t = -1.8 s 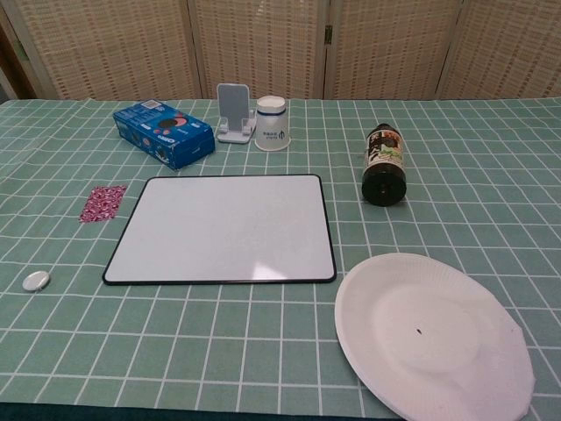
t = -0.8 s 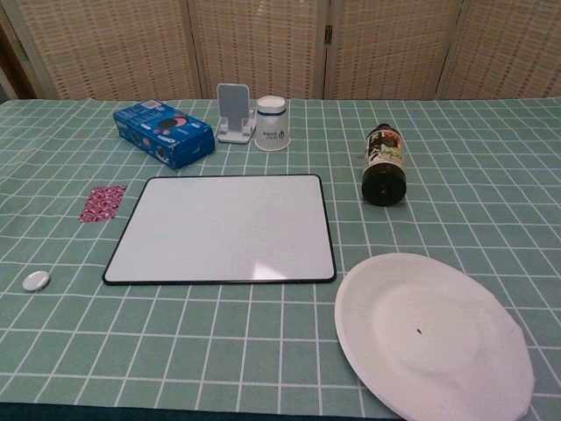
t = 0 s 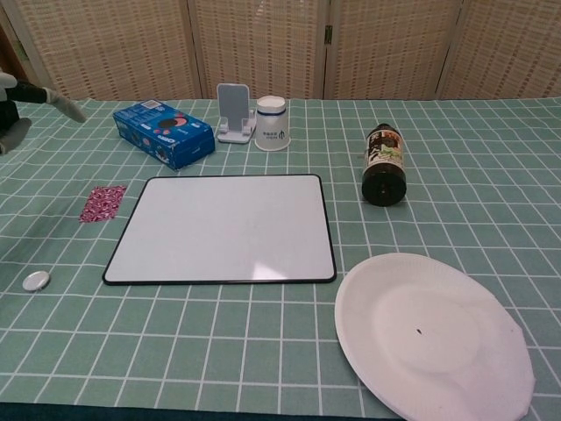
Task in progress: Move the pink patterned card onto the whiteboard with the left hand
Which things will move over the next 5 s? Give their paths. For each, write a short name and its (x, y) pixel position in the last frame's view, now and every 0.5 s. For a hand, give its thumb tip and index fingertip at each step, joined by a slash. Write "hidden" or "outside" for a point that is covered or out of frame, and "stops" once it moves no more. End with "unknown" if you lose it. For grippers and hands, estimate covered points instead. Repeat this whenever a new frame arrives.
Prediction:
pink patterned card: (103, 203) (103, 203) (103, 204) (97, 206) (83, 211) (80, 211) (74, 214) (71, 215) stops
left robot hand: (9, 149)/(84, 121) (35, 180)/(99, 159) (52, 198)/(103, 188) (50, 198)/(88, 199) (22, 191)/(67, 187) (47, 192)/(87, 187) (44, 201)/(80, 199) (51, 194)/(90, 175) (61, 189)/(103, 151) (60, 204)/(102, 169) (51, 209)/(88, 180)

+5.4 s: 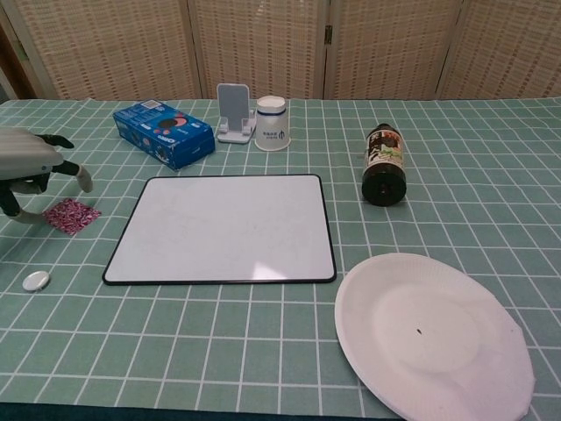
pink patterned card: (69, 216) (69, 216) (69, 216) (67, 217) (66, 218) (71, 208) (103, 192) (158, 195) (185, 221) stops
left robot hand: (45, 218)/(88, 190) (46, 224)/(83, 200) (47, 225)/(82, 202) (47, 227)/(80, 205) (46, 226)/(78, 204) (50, 216)/(78, 194) (82, 201)/(110, 178) (137, 199)/(166, 176) (157, 215)/(195, 183) (101, 215)/(142, 185) (46, 241)/(93, 211)

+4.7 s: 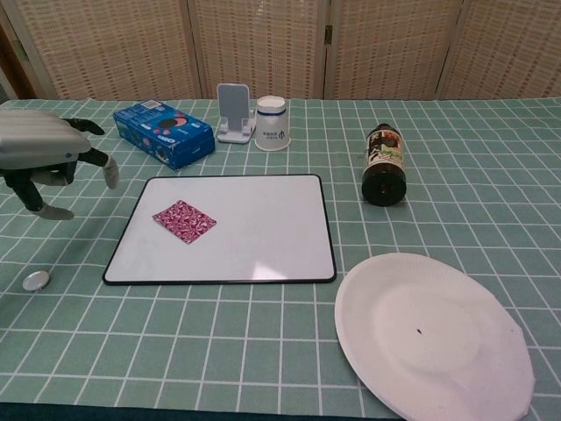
small white round magnet: (36, 281) (36, 281) (36, 281) (36, 281) (36, 281) (36, 281) (37, 278) (40, 263) (80, 219) (140, 207) (177, 210)
left robot hand: (73, 215)/(113, 188) (28, 258)/(79, 227) (20, 287)/(63, 257) (23, 286)/(55, 265) (25, 287)/(50, 270) (24, 290)/(51, 271) (26, 287)/(51, 269) (31, 272)/(54, 255) (72, 228)/(91, 212) (133, 215)/(150, 200) (171, 217)/(187, 203)

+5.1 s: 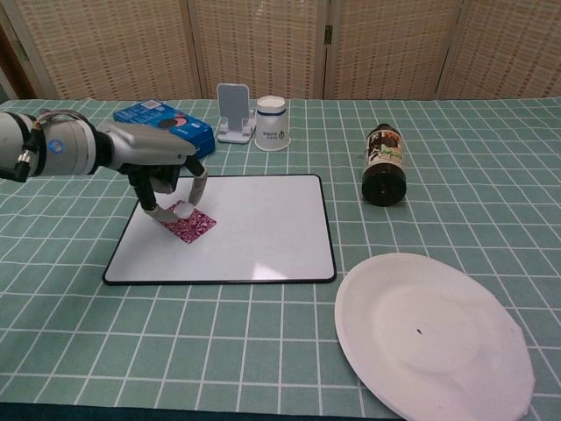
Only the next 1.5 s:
left robot hand: (177, 218)/(193, 204) (174, 218)/(195, 201) (145, 192)/(175, 165) (106, 158)/(135, 124)

